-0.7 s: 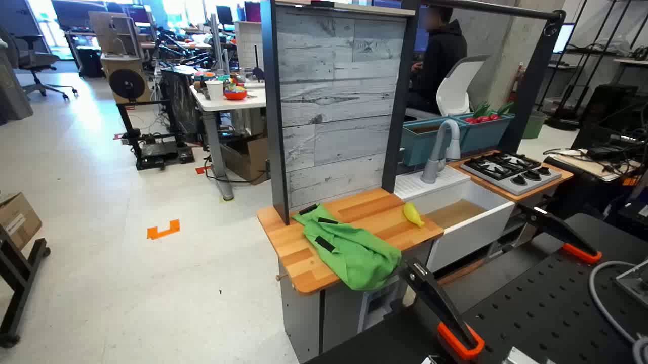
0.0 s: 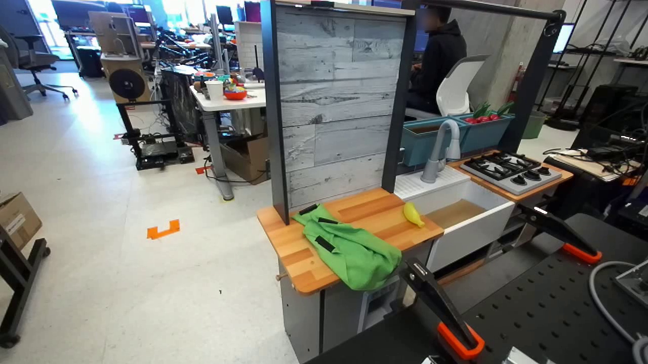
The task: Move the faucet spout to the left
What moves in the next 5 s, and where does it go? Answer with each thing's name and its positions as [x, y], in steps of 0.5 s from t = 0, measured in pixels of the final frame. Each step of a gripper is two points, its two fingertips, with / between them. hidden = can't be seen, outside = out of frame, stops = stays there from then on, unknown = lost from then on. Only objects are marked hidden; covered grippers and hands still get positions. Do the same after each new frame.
gripper: outside outside outside outside outside outside [529, 26]/[485, 17] [511, 64]/[470, 59] [492, 99]/[456, 94] [471, 120]/[439, 116] [472, 131]/[441, 128]

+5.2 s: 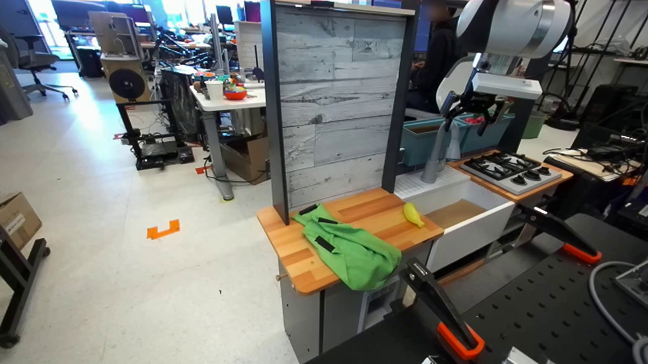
gray curved faucet spout: [441, 149] [441, 149] [441, 149] [440, 150] [440, 150] [438, 150] [436, 150] [434, 151] [432, 149] stops
gripper: [478, 135]/[447, 132] [476, 142]/[446, 140] [464, 143]/[440, 141] [456, 145]/[447, 144] [455, 145]/[447, 145] [452, 145]/[444, 144] [447, 144]/[438, 143] [442, 143]/[433, 141] [429, 141]/[420, 138] [426, 140]/[412, 136] [431, 134]/[403, 125]

